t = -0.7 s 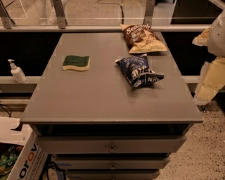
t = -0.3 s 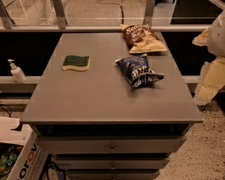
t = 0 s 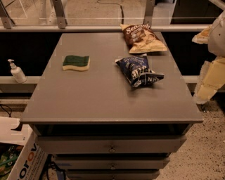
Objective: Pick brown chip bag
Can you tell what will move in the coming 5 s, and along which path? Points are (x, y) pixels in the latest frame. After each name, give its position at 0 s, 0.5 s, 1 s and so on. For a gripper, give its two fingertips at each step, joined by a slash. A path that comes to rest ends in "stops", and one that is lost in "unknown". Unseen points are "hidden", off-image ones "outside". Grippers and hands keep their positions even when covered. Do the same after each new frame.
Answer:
robot gripper with yellow fingers: (198, 101)/(193, 40) (189, 90)/(187, 32) (178, 78)/(179, 27) (167, 68)/(170, 24) (156, 57)/(161, 20) (157, 55)/(164, 17) (157, 57)/(168, 19) (157, 57)/(172, 20) (157, 53)/(175, 21) (156, 50)/(176, 26) (150, 52)/(169, 32)

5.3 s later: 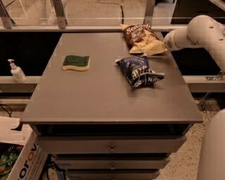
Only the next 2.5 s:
brown chip bag: (143, 39) (141, 38) (140, 38) (141, 36) (137, 37) (134, 37)
robot gripper with yellow fingers: (146, 53)/(164, 35) (143, 53)/(159, 35) (142, 52)/(153, 37) (145, 48)/(149, 40) (143, 45)/(146, 38) (141, 43)/(144, 37)

